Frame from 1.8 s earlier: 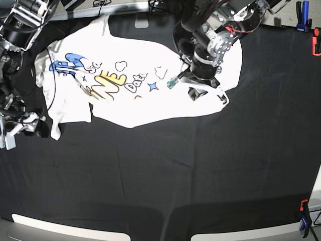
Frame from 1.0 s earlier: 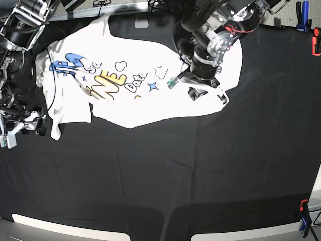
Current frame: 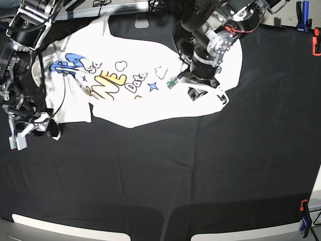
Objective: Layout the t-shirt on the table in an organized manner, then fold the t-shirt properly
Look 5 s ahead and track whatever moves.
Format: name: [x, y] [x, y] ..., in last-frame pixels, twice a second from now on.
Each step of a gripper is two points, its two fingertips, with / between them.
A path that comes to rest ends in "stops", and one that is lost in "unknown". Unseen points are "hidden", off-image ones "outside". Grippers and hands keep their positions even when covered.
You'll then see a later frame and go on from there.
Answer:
white printed t-shirt: [133, 79] [133, 79] [134, 79] [134, 79] [134, 81] [132, 87] [131, 104] [135, 110] [138, 119] [144, 126] [148, 131]
robot's left gripper: [197, 101]/[197, 101] [197, 101]/[197, 100] [197, 101]/[197, 100] [197, 101]/[197, 100] [199, 102]/[198, 102] [211, 134]/[211, 134] [224, 174]/[224, 174] [232, 174]/[231, 174] [240, 190]/[240, 190] [258, 197]/[258, 197] [262, 199]/[262, 199]
robot's right gripper: [54, 135]/[40, 134] [40, 136]/[26, 133] [55, 119]/[43, 117] [68, 121]/[56, 121] [64, 123]/[63, 123] [49, 163]/[49, 163] [31, 186]/[30, 186] [37, 182]/[36, 182] [39, 207]/[38, 207] [64, 213]/[63, 213] [65, 219]/[64, 219]

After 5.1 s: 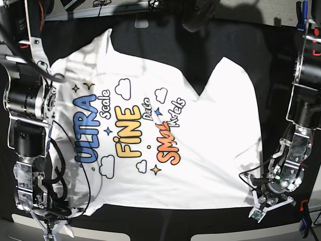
white printed t-shirt: [148, 132] [148, 132] [148, 127] [149, 127] [150, 128] [147, 126] stops
robot's left gripper: [262, 199]/[262, 198] [262, 199]/[262, 199] [262, 199]/[262, 199] [269, 205]/[262, 201] [273, 201]/[265, 197] [274, 212]/[266, 208] [286, 204]/[279, 201] [253, 188]/[247, 184] [236, 109]/[228, 103] [231, 69]/[223, 62] [240, 75]/[231, 65]
robot's right gripper: [66, 219]/[65, 219] [70, 222]/[63, 222] [73, 224]/[60, 224] [75, 223]/[63, 222] [75, 222]/[63, 221] [75, 217]/[63, 216] [81, 222]/[70, 224] [84, 174]/[72, 180] [65, 121]/[51, 127] [72, 94]/[59, 102] [73, 96]/[60, 104]

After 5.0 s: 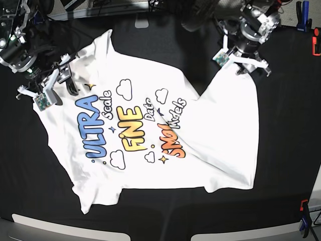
white printed t-shirt: [147, 126] [147, 126] [147, 126] [147, 126] [147, 126] [147, 126] [147, 126] [147, 126] [147, 124] [147, 120] [142, 106]
robot's left gripper: [240, 75]/[231, 65] [240, 77]/[230, 67] [238, 74]/[238, 74] [236, 80]/[236, 79] [234, 78]/[234, 78] [233, 77]/[233, 77] [234, 77]/[233, 77] [236, 75]/[236, 75] [240, 71]/[240, 71] [255, 62]/[255, 61] [262, 63]/[262, 63]
robot's right gripper: [73, 96]/[60, 104] [74, 97]/[61, 105] [79, 101]/[66, 109] [78, 97]/[66, 106] [99, 86]/[89, 98] [101, 78]/[92, 88] [97, 82]/[96, 83] [102, 101]/[101, 101] [83, 75]/[82, 75] [77, 36]/[76, 36] [49, 20]/[48, 20]

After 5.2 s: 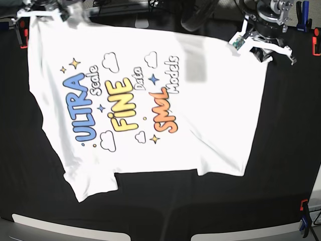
white printed t-shirt: [139, 99] [138, 102] [140, 109] [142, 116] [143, 121] stops
robot's left gripper: [266, 61]/[266, 61] [265, 78]/[265, 78] [261, 110]/[261, 110] [264, 104]/[264, 104] [258, 111]/[258, 111] [258, 112]/[258, 112] [263, 121]/[263, 121] [270, 109]/[266, 107] [270, 122]/[261, 116] [239, 87]/[234, 80] [241, 82]/[235, 71]
robot's right gripper: [35, 16]/[34, 17] [40, 47]/[40, 47] [55, 108]/[55, 108] [51, 125]/[50, 125] [54, 139]/[54, 139] [39, 138]/[39, 138] [39, 140]/[39, 140] [47, 141]/[33, 141] [53, 143]/[37, 145] [52, 151]/[35, 155] [52, 151]/[34, 154]

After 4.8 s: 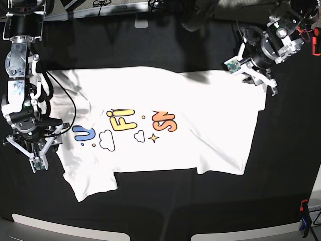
white printed t-shirt: [143, 123] [143, 123] [143, 123] [143, 123] [143, 123] [143, 123] [143, 123] [143, 123] [143, 117] [147, 98] [148, 85]
robot's left gripper: [246, 83]/[241, 72] [249, 84]/[243, 74] [244, 80]/[244, 79] [243, 78]/[243, 78] [243, 79]/[243, 79] [243, 79]/[243, 79] [243, 79]/[243, 79] [243, 79]/[243, 79] [245, 74]/[245, 74] [264, 60]/[263, 60] [265, 50]/[264, 50]
robot's right gripper: [52, 151]/[34, 154] [52, 150]/[35, 154] [74, 107]/[60, 118] [53, 57]/[44, 72] [57, 63]/[49, 77] [50, 70]/[42, 83] [47, 74]/[40, 88] [46, 78]/[46, 78] [46, 60]/[46, 61] [45, 36]/[45, 36] [41, 26]/[41, 26]

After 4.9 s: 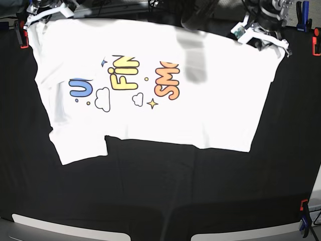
robot's left gripper: [265, 52]/[265, 52] [266, 43]/[265, 43] [273, 38]/[265, 29] [282, 80]/[272, 73] [259, 167]/[245, 161] [256, 165]/[246, 162] [258, 146]/[250, 147] [234, 133]/[227, 132] [235, 130]/[235, 130] stops
robot's right gripper: [42, 24]/[42, 24] [41, 24]/[40, 25] [57, 20]/[49, 31] [75, 59]/[62, 68] [94, 110]/[78, 115] [71, 115]/[55, 115] [100, 109]/[85, 113] [96, 109]/[81, 113] [95, 112]/[80, 116] [60, 146]/[47, 145] [48, 157]/[38, 155]

